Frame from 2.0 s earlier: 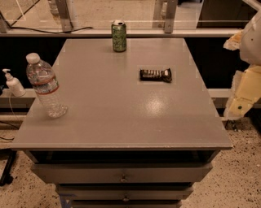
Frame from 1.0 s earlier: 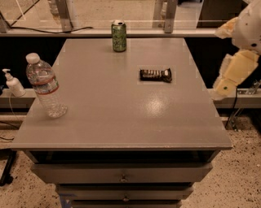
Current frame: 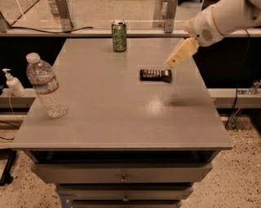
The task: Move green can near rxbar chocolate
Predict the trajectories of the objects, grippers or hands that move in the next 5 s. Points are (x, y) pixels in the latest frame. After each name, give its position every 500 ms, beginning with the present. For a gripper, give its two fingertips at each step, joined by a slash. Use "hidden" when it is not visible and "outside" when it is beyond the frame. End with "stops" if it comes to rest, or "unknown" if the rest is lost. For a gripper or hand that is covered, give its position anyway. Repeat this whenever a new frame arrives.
robot gripper with yellow fingers: (167, 67)/(172, 56) (155, 60)/(162, 48) (154, 60)/(161, 49) (148, 57)/(155, 47) (144, 52)/(150, 43) (139, 49)/(145, 41) (133, 49)/(138, 41) (118, 46)/(125, 37) (113, 44)/(120, 36) (113, 43)/(118, 35) (113, 41)/(117, 35)

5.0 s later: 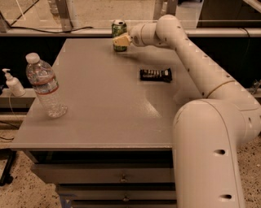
green can: (119, 36) (123, 34) (127, 33) (130, 30) (134, 27) (144, 26) (145, 26) (162, 28) (179, 34) (182, 45) (180, 51)
robot gripper with yellow fingers: (113, 41)/(117, 35) (117, 39)/(120, 34) (122, 38)/(124, 32) (123, 36)/(127, 30) (128, 33)/(131, 28) (137, 33)/(140, 27) (137, 33)/(141, 27) (155, 36)/(157, 29) (171, 41)/(173, 35) (174, 51)/(176, 45) (172, 57)/(174, 50)

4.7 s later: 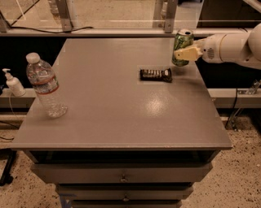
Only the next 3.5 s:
green can: (183, 48) (179, 52) (179, 54) (181, 54) (181, 55) (180, 57) stops
robot gripper with yellow fingers: (175, 54)/(176, 48) (171, 58)/(173, 51) (171, 59)/(173, 53) (173, 59)/(174, 53) (172, 61)/(175, 53) (171, 64)/(175, 54) (184, 58)/(187, 51) (198, 51)/(199, 47)

